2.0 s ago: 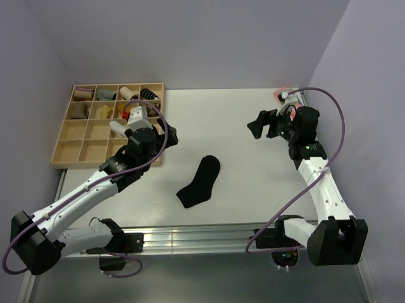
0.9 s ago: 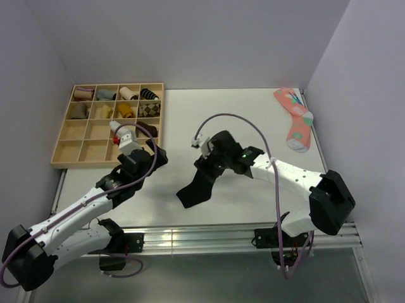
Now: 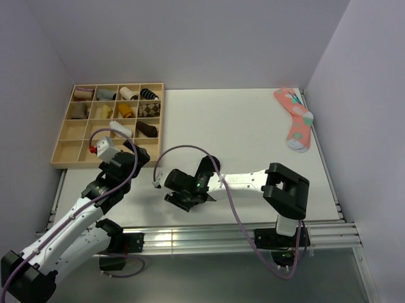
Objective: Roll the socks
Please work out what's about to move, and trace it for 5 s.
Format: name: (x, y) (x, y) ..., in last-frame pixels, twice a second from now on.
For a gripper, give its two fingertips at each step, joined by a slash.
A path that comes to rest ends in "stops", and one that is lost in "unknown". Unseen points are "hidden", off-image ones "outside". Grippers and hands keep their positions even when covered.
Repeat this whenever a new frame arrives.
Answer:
black sock: (201, 182) (201, 182) (208, 164) (208, 163) (208, 164) (209, 165) (210, 169) (212, 172) stops
robot's left gripper: (127, 163)/(143, 150) (126, 163)/(141, 149) (127, 163)/(143, 149) (129, 162)/(145, 149) (130, 161)/(146, 148) (132, 161)/(147, 148) (137, 163)/(152, 153) (163, 163)/(177, 164) (189, 173)/(201, 180) (202, 179)/(212, 189) (205, 184)/(214, 193)
robot's right gripper: (181, 206)/(185, 198) (182, 206)/(185, 200) (198, 190)/(200, 184) (198, 187)/(201, 180) (197, 188)/(199, 182) (198, 187)/(198, 187) (206, 188)/(206, 188) (212, 196)/(212, 196) (217, 192)/(217, 192) stops

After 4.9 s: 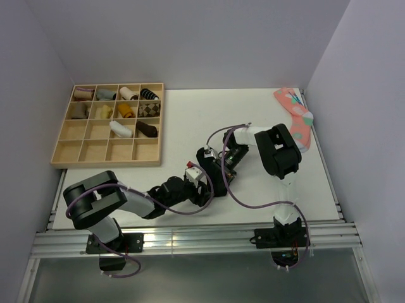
robot's left gripper: (205, 184)/(214, 193) (207, 186)/(217, 197) (206, 188)/(216, 199) (205, 184)/(216, 195) (208, 183)/(219, 195) (208, 182)/(220, 194) (210, 182)/(220, 193) (217, 187)/(219, 189) (221, 188)/(221, 188) (220, 187)/(220, 187) (223, 185)/(223, 185)
robot's right gripper: (218, 192)/(218, 192) (219, 192)/(219, 192) (220, 190)/(220, 190) (221, 191)/(221, 191) (222, 192)/(222, 192) (222, 192)/(222, 192) (223, 192)/(223, 192) (223, 192)/(223, 192) (224, 192)/(224, 192) (224, 180)/(226, 179) (233, 170)/(234, 169)

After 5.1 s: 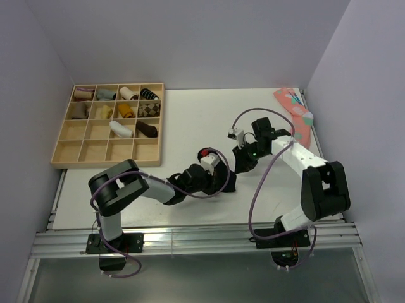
black sock: (220, 171) (223, 173) (223, 175) (223, 175) (223, 175) (224, 176) (224, 176) (224, 176) (223, 176) (225, 179) (226, 183)
robot's left gripper: (222, 185)/(222, 185) (224, 184)/(224, 184) (226, 184)/(226, 184) (226, 185)/(226, 185) (226, 185)/(226, 185) (226, 185)/(226, 185) (226, 185)/(226, 185) (226, 185)/(226, 185) (225, 185)/(225, 185) (221, 187)/(222, 188) (210, 183)/(214, 183)
robot's right gripper: (235, 172)/(236, 170) (236, 176)/(236, 174) (232, 195)/(232, 191) (230, 191)/(230, 188) (231, 190)/(231, 186) (231, 186)/(231, 179) (233, 188)/(232, 181) (233, 190)/(232, 184) (231, 187)/(230, 183) (229, 192)/(229, 190) (231, 200)/(231, 198)

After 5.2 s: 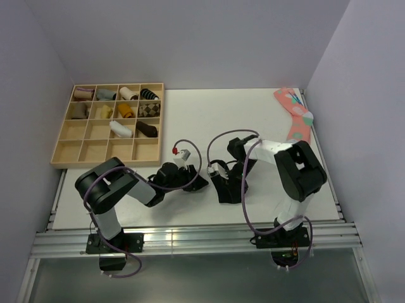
black sock: (227, 184) (224, 182) (223, 182) (224, 183) (227, 184) (231, 184) (233, 183) stops
robot's left gripper: (203, 182)/(208, 182) (207, 186)/(213, 191) (217, 183)/(223, 190) (219, 190)/(225, 197) (226, 195)/(226, 195) (231, 196)/(231, 196) (231, 193)/(231, 193) (233, 190)/(233, 190) stops
robot's right gripper: (233, 201)/(233, 200) (230, 197)/(230, 197) (229, 197)/(229, 196) (230, 197)/(230, 197) (231, 198)/(231, 197) (231, 184)/(233, 181) (245, 172)/(248, 168) (250, 184)/(250, 175) (249, 199)/(248, 189) (245, 196)/(242, 186) (243, 198)/(241, 189)

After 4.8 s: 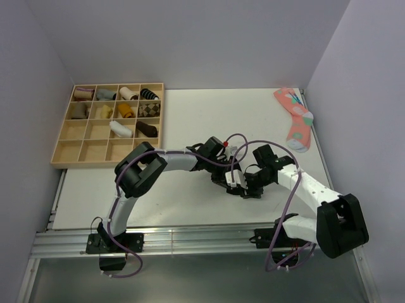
black sock: (235, 181) (235, 181) (235, 180) (233, 180) (232, 179) (226, 177) (223, 177) (225, 180) (227, 181) stops
robot's left gripper: (233, 190)/(233, 190) (233, 190)/(233, 190) (233, 189)/(233, 189) (232, 190)/(232, 190) (227, 186)/(228, 186) (219, 182)/(219, 182) (204, 177)/(209, 178) (217, 179)/(222, 184) (222, 186)/(226, 193) (224, 186)/(228, 191) (230, 189)/(230, 189)
robot's right gripper: (243, 198)/(241, 188) (243, 197)/(241, 188) (244, 194)/(243, 185) (243, 190)/(243, 189) (241, 189)/(241, 189) (232, 185)/(232, 185) (231, 189)/(231, 188) (233, 191)/(233, 191) (233, 191)/(233, 191) (233, 191)/(233, 191) (235, 190)/(236, 188)

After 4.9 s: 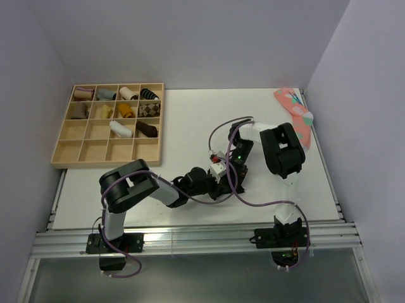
robot's left gripper: (230, 189)/(230, 189) (230, 190)/(230, 190) (229, 189)/(229, 189) (229, 189)/(229, 189) (229, 189)/(229, 189) (228, 189)/(228, 189) (224, 188)/(226, 187) (215, 184)/(218, 183) (220, 184)/(224, 187) (224, 184)/(230, 192) (232, 183)/(237, 191)
robot's right gripper: (236, 190)/(236, 189) (237, 171)/(238, 167) (245, 178)/(245, 172) (242, 194)/(239, 185) (238, 194)/(235, 185) (235, 191)/(234, 186) (233, 189)/(233, 187) (238, 192)/(238, 191) stops

